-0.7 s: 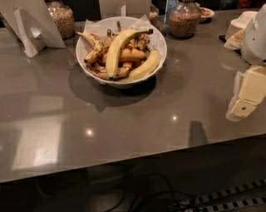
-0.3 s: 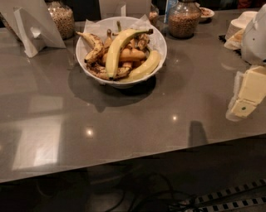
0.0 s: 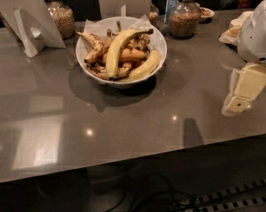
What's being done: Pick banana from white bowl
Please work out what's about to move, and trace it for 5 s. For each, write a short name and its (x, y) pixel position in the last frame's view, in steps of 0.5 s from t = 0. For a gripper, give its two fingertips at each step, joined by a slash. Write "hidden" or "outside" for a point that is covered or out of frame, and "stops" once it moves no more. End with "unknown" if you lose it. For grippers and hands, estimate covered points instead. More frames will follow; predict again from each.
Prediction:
robot gripper: (225, 113)/(220, 39) (208, 95)/(198, 19) (187, 77)/(166, 1) (173, 70)/(153, 0) (166, 66)/(145, 0) (152, 64)/(110, 2) (141, 62)/(98, 12) (131, 60)/(99, 27) (121, 58)/(99, 41) (123, 58)/(98, 41) (123, 58)/(100, 43)

